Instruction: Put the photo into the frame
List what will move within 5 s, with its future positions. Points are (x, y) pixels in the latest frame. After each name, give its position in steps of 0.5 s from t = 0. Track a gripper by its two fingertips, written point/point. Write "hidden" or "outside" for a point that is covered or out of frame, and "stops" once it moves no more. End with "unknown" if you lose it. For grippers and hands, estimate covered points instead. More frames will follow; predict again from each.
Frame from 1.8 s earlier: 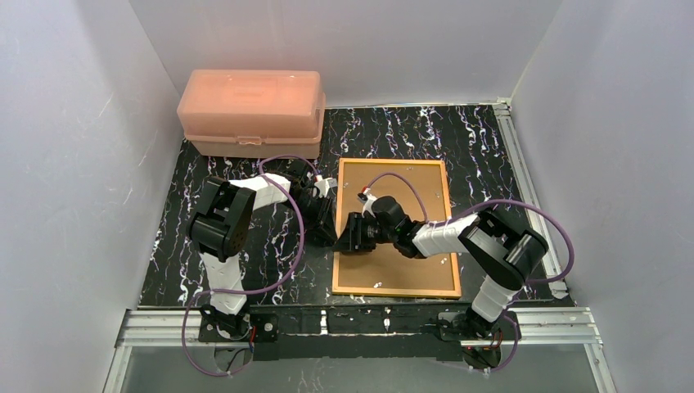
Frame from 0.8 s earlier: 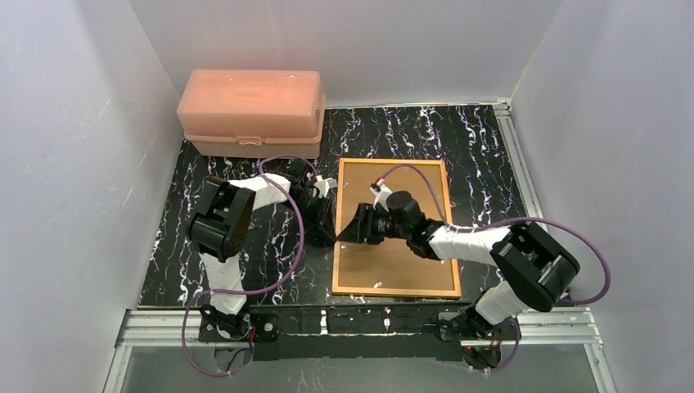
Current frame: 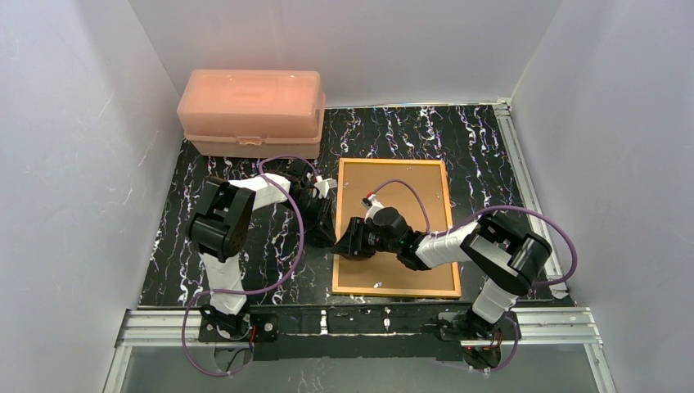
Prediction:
left gripper: (329, 245)/(335, 241) (329, 245)/(335, 241) (326, 232)/(333, 229) (324, 219)/(331, 216) (328, 193)/(334, 190) (331, 203)/(337, 198) (336, 208)/(342, 205) stops
right gripper: (333, 252)/(342, 256) (333, 250)/(342, 255) (337, 223)/(346, 229) (341, 196)/(350, 202) (341, 174)/(348, 180) (336, 180)/(350, 188) (337, 179)/(350, 188) (337, 179)/(350, 189) stops

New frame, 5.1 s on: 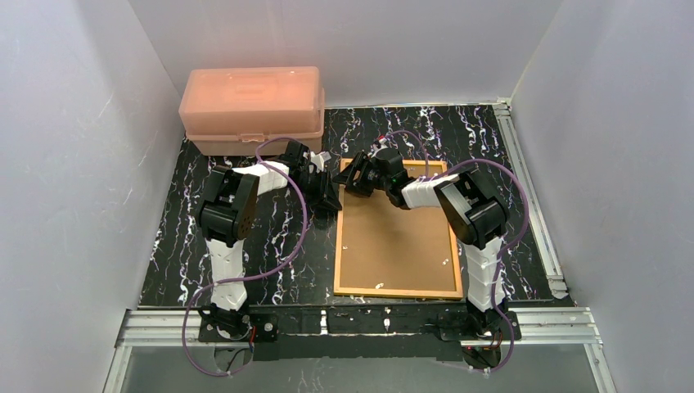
wooden picture frame: (396, 228) (396, 228) (396, 228) (396, 228) (396, 228) (396, 225) (398, 219) (402, 211) stops
left gripper: (335, 212)/(342, 208) (335, 212)/(342, 208) (334, 216)/(341, 211) (330, 224)/(338, 219) (325, 235)/(332, 228) (331, 247)/(339, 239) (346, 256)/(355, 248) (360, 262)/(370, 254) (358, 261)/(368, 253) (332, 241)/(340, 235) (314, 180)/(323, 179)
right gripper: (332, 180)/(345, 190) (332, 180)/(345, 190) (334, 178)/(347, 187) (359, 175)/(373, 183) (409, 173)/(424, 183) (424, 161)/(441, 173) (404, 151)/(421, 164) (371, 153)/(389, 164) (350, 154)/(365, 165) (367, 135)/(385, 148) (397, 131)/(415, 143)

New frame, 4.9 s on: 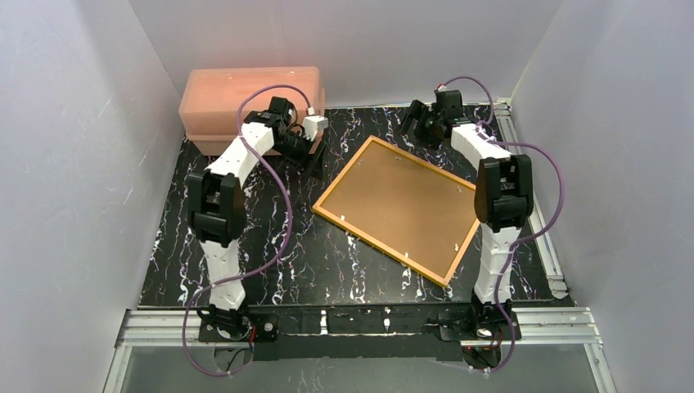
wooden picture frame: (403, 207) (403, 207) (386, 220) (378, 226) (378, 227) (383, 230) (385, 231) stops
left gripper: (313, 179)/(322, 178) (317, 184)/(325, 181) (307, 206)/(314, 203) (301, 219)/(308, 216) (299, 225)/(305, 220) (299, 242)/(306, 238) (304, 219)/(312, 216) (307, 211)/(314, 208) (309, 215)/(315, 212) stops
right gripper: (400, 129)/(418, 142) (384, 136)/(403, 148) (350, 150)/(369, 161) (369, 170)/(388, 181) (426, 194)/(446, 207) (435, 194)/(458, 209) (367, 186)/(390, 198) (327, 188)/(348, 198) (311, 192)/(331, 202) stops

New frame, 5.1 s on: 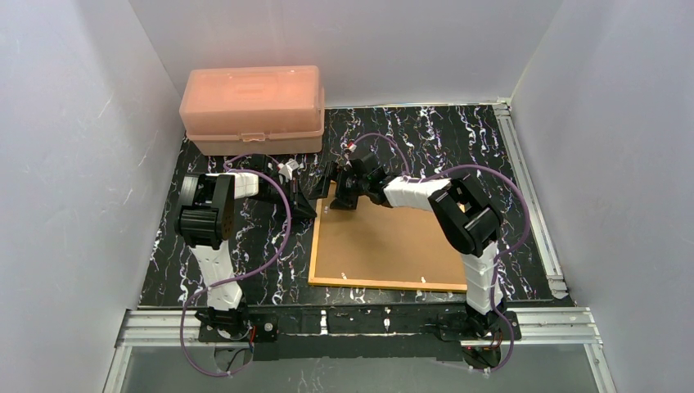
left gripper: (310, 219)/(317, 216) (310, 219)/(317, 216) (310, 219)/(317, 216) (310, 219)/(317, 216) (310, 219)/(317, 216) (310, 219)/(317, 216) (310, 219)/(317, 216) (308, 224)/(315, 220) (295, 234)/(302, 231) (301, 245)/(310, 238) (307, 255)/(315, 247)
right gripper: (310, 196)/(330, 207) (310, 199)/(329, 209) (304, 200)/(323, 208) (309, 198)/(328, 203) (307, 200)/(326, 204) (304, 203)/(323, 208) (304, 203)/(323, 208) (302, 202)/(322, 207) (422, 165)/(440, 179) (444, 188)/(463, 202) (431, 178)/(450, 190)

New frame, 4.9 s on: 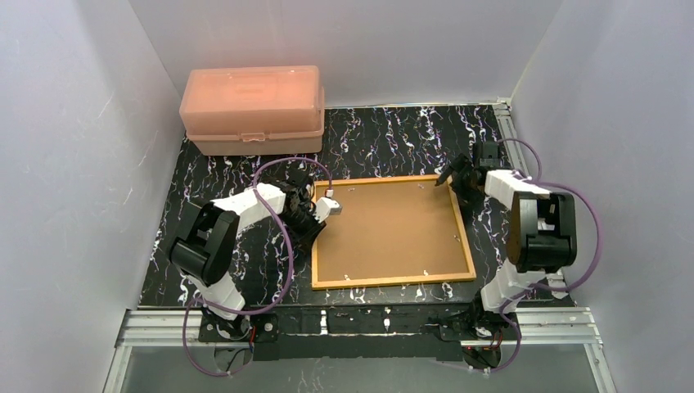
left gripper: (304, 250)/(312, 242) (320, 275)/(328, 266) (308, 242)/(317, 236) (297, 209)/(304, 205) (290, 210)/(298, 206) (296, 239)/(304, 234) (302, 255)/(311, 250) (306, 259)/(315, 254) (309, 255)/(317, 249) stops
right gripper: (436, 185)/(455, 196) (410, 150)/(427, 163) (416, 182)/(436, 196) (422, 214)/(445, 230) (428, 224)/(451, 238) (429, 207)/(452, 221) (420, 188)/(443, 201) (395, 191)/(418, 203) (355, 210)/(379, 220) (327, 225)/(349, 234) (314, 231)/(334, 242)

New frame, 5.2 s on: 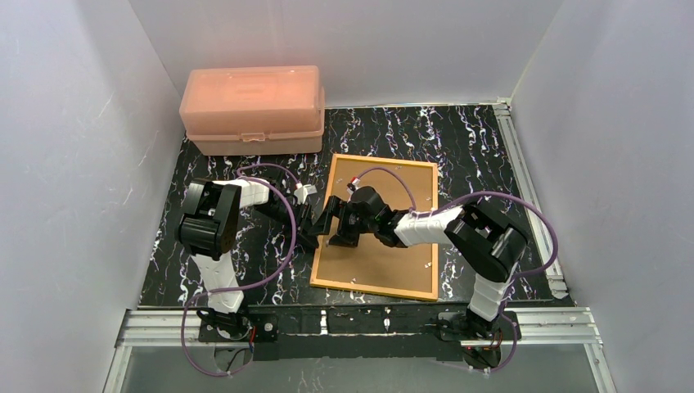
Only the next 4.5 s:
right gripper: (309, 233)/(330, 243) (306, 237)/(327, 246) (305, 239)/(325, 248) (304, 239)/(325, 246) (306, 240)/(327, 246) (314, 243)/(334, 249) (308, 244)/(329, 250) stops

